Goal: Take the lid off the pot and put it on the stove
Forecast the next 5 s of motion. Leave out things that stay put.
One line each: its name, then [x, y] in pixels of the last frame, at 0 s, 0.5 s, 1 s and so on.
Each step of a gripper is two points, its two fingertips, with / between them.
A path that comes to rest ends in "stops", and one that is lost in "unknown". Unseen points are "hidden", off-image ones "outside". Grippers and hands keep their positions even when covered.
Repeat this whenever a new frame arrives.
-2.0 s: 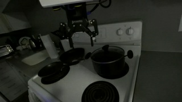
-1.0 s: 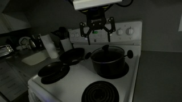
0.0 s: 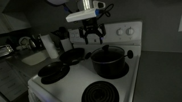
black two-finger gripper: [87, 44]/[101, 44] [92, 40]/[103, 42] [98, 42]/[109, 44] [97, 44]/[108, 46] [97, 44]/[108, 46] [97, 44]/[109, 46] [100, 45]/[112, 47] [102, 45]/[114, 48] [103, 45]/[113, 48] [102, 47]/[112, 51] [103, 48]/[110, 51]

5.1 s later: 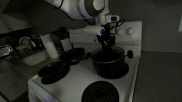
glass lid with black knob: [107, 54] [107, 54] [106, 54] [104, 53] [104, 52] [101, 49] [89, 48] [80, 50] [73, 57] [63, 67] [59, 76]
black two-finger gripper: [104, 48]/[109, 50] [105, 48]/[108, 50] [104, 48]/[107, 50] [102, 48]/[105, 50] [101, 47]/[104, 48] [98, 43]/[101, 44] [86, 42]/[90, 43] [77, 43]/[81, 44] [70, 50]/[74, 50] [61, 60]/[64, 60] [57, 67]/[60, 68]

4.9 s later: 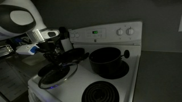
glass lid with black knob: [58, 75] [62, 79] [62, 81] [62, 83] [64, 87] [67, 86] [73, 84] [73, 82] [72, 81] [74, 82] [73, 83]
black two-finger gripper: [55, 67]/[59, 67] [61, 69]/[64, 70] [62, 72]/[64, 73] [62, 75]/[65, 76] [63, 79]/[66, 80] [66, 79]/[69, 80] [72, 77]/[75, 79] [72, 75]/[75, 77] [71, 74]/[74, 75] [73, 74]/[76, 76] [72, 76]/[75, 78]

